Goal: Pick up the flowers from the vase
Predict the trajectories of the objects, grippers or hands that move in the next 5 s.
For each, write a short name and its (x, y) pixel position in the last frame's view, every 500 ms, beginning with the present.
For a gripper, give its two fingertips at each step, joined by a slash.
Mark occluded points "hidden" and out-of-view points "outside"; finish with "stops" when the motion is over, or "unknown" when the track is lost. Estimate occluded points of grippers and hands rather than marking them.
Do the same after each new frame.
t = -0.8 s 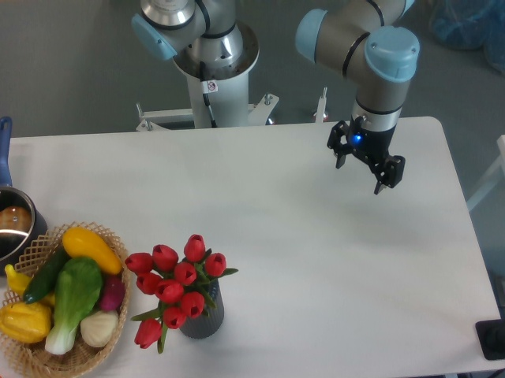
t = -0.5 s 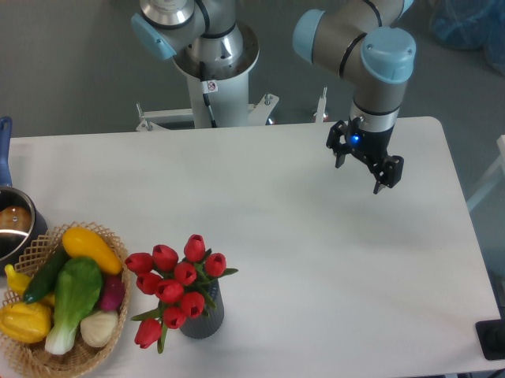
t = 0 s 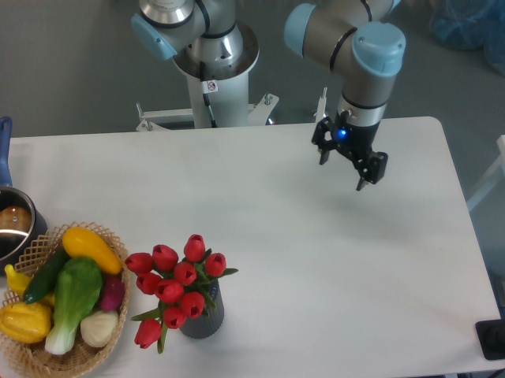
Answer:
gripper: (357, 187)/(323, 163) (323, 174)/(289, 151) (294, 183)/(259, 157) (273, 188)/(234, 159) (241, 216)/(204, 179) (232, 264)/(198, 223) (234, 290)/(201, 248) (220, 294)/(189, 250) (194, 286)/(181, 267) (192, 278)/(192, 278) (182, 263)/(182, 263)

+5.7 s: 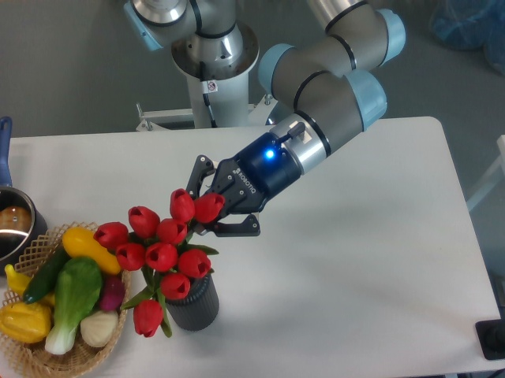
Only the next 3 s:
red tulip bouquet: (162, 256) (170, 228) (185, 185) (261, 180) (325, 225) (354, 234) (370, 225)
gripper: (175, 235)/(175, 235) (180, 212)/(180, 212) (189, 173)/(189, 173) (268, 168)/(268, 168) (325, 207)/(325, 207) (356, 213)/(356, 213) (372, 200)/(372, 200)

